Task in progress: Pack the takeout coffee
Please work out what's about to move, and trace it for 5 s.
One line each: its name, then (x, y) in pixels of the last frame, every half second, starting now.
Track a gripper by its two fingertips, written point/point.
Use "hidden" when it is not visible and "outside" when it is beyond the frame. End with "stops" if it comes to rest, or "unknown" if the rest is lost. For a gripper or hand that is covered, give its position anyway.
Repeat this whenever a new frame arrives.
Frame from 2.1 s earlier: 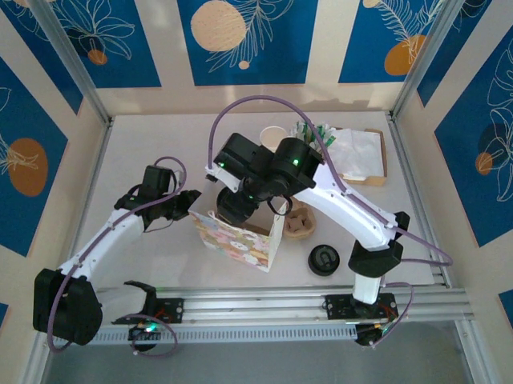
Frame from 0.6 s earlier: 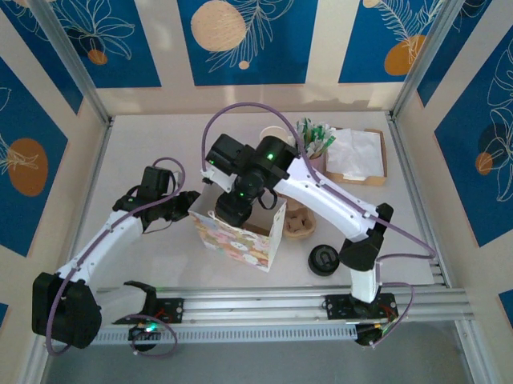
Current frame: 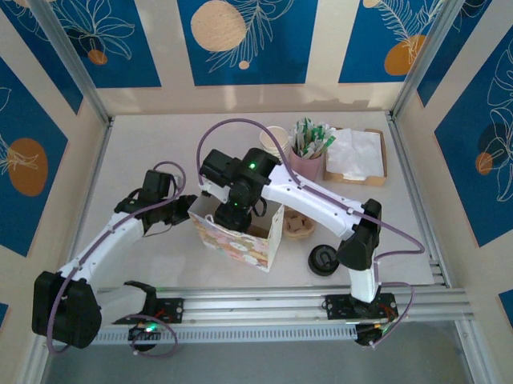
robot's left gripper: (191, 213)/(202, 208) (192, 220)/(201, 216) (195, 227)/(203, 222) (196, 232)/(203, 228) (196, 233)/(204, 228) (196, 233)/(204, 228) (194, 234)/(202, 229) (191, 234)/(199, 229) (184, 232)/(192, 228) (191, 252)/(198, 248) (208, 264)/(215, 260)
robot's right gripper: (228, 224)/(240, 207) (229, 227)/(240, 210) (222, 226)/(233, 209) (218, 226)/(229, 210) (217, 227)/(228, 211) (220, 232)/(232, 216) (225, 234)/(237, 219) (224, 234)/(237, 220) (224, 234)/(238, 221) (224, 231)/(239, 218) (225, 226)/(241, 215)

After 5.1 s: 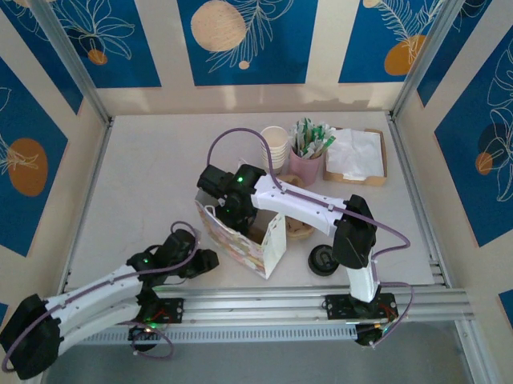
robot's left gripper: (211, 264)/(218, 261) (214, 266)/(224, 261) (213, 265)/(224, 260) (213, 264)/(224, 259) (212, 264)/(224, 259) (208, 255)/(219, 250) (205, 251)/(216, 246) (203, 249)/(215, 245) (203, 248)/(215, 244) stops
robot's right gripper: (224, 226)/(241, 215) (225, 228)/(242, 218) (226, 233)/(244, 223) (226, 234)/(243, 225) (224, 232)/(242, 223) (220, 225)/(243, 215) (220, 223)/(245, 212) (216, 211)/(242, 200) (220, 205)/(238, 198) (218, 194)/(235, 188) (213, 188)/(229, 180)

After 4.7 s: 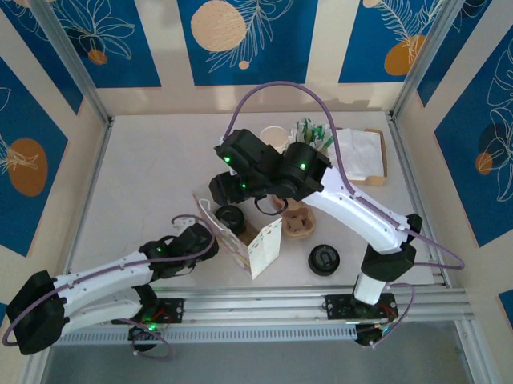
brown wrapped straw: (317, 150) hidden hidden hidden hidden hidden (309, 152) (324, 130) (270, 154) (253, 187) (248, 213)
robot's left gripper: (201, 246)/(213, 242) (200, 245)/(212, 241) (198, 242)/(211, 239) (183, 229)/(198, 227) (153, 211)/(175, 211) (145, 210)/(167, 210) (143, 207)/(166, 207) (149, 200)/(172, 199) (156, 202)/(178, 201) (153, 203)/(176, 202) (152, 206)/(174, 205)
robot's right gripper: (217, 192)/(234, 185) (213, 182)/(230, 173) (232, 150)/(251, 141) (308, 127)/(331, 129) (293, 142)/(315, 137) (299, 142)/(308, 138) (306, 131)/(307, 131) (342, 127)/(343, 127) (304, 146)/(305, 146) (266, 175)/(267, 174) (251, 194)/(252, 193)

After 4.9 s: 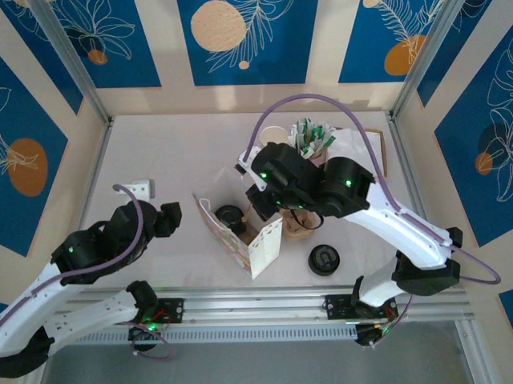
brown wrapped straw: (249, 210) (245, 225) (244, 232) stops
white napkin: (355, 154) (355, 154) (355, 154) (355, 154) (355, 154) (355, 154) (355, 154) (354, 154) (363, 137) (339, 116) (266, 132)
robot's left gripper: (152, 205)/(175, 204) (151, 207)/(174, 205) (149, 206)/(173, 205) (145, 206)/(174, 204) (146, 208)/(176, 207) (150, 208)/(181, 208) (149, 205)/(180, 205) (147, 207)/(180, 207) (146, 207)/(179, 207) (149, 207)/(180, 207) (162, 210)/(185, 209)
robot's right gripper: (252, 192)/(253, 191) (244, 197)/(252, 188) (274, 154)/(289, 143) (343, 106)/(360, 109) (372, 114)/(386, 123) (350, 140)/(364, 148) (347, 147)/(362, 153) (348, 156)/(354, 158) (357, 142)/(357, 143) (363, 108)/(363, 108) (267, 144)/(268, 143)

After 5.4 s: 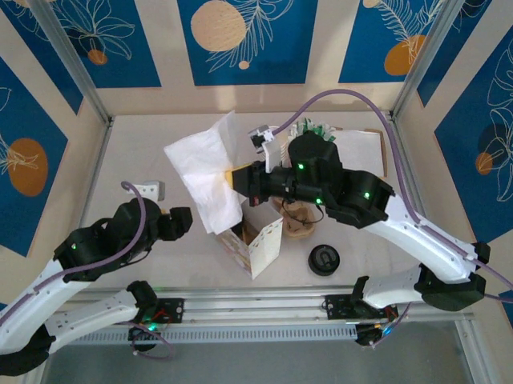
floral paper bag: (240, 221) (241, 221) (241, 221) (241, 220) (246, 221) (256, 223) (265, 225) stops
coffee cup with black lid: (231, 220) (231, 220) (231, 220) hidden hidden hidden (258, 224) stops
white napkin: (208, 173) (224, 181) (233, 194) (232, 204) (238, 208) (252, 212) (267, 216) (273, 218) stops
robot's left gripper: (166, 211)/(188, 210) (167, 212)/(188, 211) (169, 212)/(189, 211) (169, 212)/(190, 211) (169, 212)/(191, 211) (161, 209)/(186, 209) (165, 207)/(190, 207) (154, 173)/(192, 179) (126, 161)/(162, 154) (131, 184)/(161, 180) (141, 187)/(169, 185)
robot's right gripper: (228, 175)/(229, 175) (243, 184)/(244, 184) (251, 193)/(251, 193) (248, 203)/(249, 203) (239, 209)/(246, 206) (228, 195)/(248, 187) (232, 189)/(251, 183) (257, 147)/(283, 139) (344, 150)/(375, 156) (336, 179)/(363, 183) (329, 177)/(356, 178)

